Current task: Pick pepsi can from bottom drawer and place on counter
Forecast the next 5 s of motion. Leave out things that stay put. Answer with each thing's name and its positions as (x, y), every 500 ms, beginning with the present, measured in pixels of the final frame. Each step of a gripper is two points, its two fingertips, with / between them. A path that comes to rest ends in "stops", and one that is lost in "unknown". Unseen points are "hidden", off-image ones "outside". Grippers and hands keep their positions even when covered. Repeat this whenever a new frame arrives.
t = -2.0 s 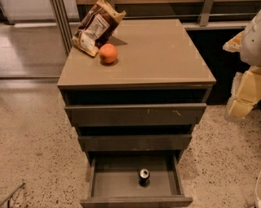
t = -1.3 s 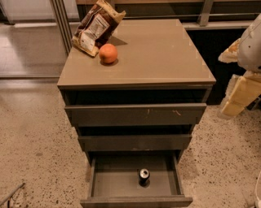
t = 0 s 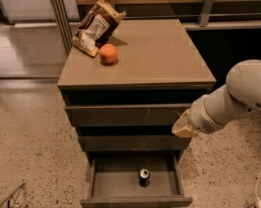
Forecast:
robot gripper: (173, 128)/(172, 132) (174, 131)/(173, 135) (175, 140)/(175, 143) (177, 151)/(176, 154) (178, 162)/(178, 165) (176, 167)/(176, 170) (172, 174)/(172, 176) (163, 183)/(164, 186) (163, 183)/(163, 186) (162, 183)/(162, 186) (160, 173)/(161, 191)

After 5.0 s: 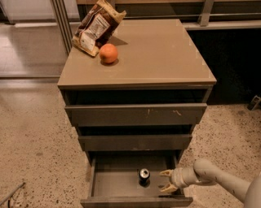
blue pepsi can: (144, 177) (144, 177) (144, 177) (144, 177) (145, 177) (146, 176) (147, 175) (150, 167) (152, 160) (153, 156) (153, 152)
robot gripper: (160, 173)/(161, 191) (156, 167)/(157, 190) (150, 164)/(152, 186) (145, 164)/(147, 185) (143, 165)/(145, 184) (144, 166)/(145, 182) (144, 167)/(145, 181) (147, 158)/(147, 173) (149, 151)/(149, 166) (150, 147)/(149, 163) (150, 141)/(149, 159)

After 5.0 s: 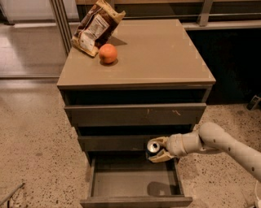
blue pepsi can: (153, 152) (149, 145) (153, 133) (160, 119) (168, 104) (171, 93) (170, 90) (168, 74) (168, 63) (168, 54) (169, 55)
robot gripper: (150, 141)/(149, 159) (146, 133)/(144, 153) (150, 120)/(147, 142) (158, 105)/(153, 127) (165, 90)/(160, 112) (170, 78)/(163, 100) (168, 75)/(162, 97) (167, 60)/(160, 80) (168, 49)/(160, 67) (168, 42)/(160, 57) (169, 43)/(161, 57)

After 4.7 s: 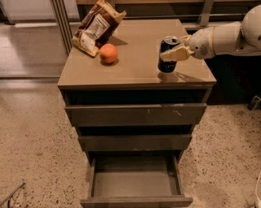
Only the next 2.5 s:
blue pepsi can: (169, 54) (169, 56) (169, 58) stops
robot gripper: (168, 42)/(160, 56) (169, 44)/(161, 57) (169, 46)/(161, 59) stops

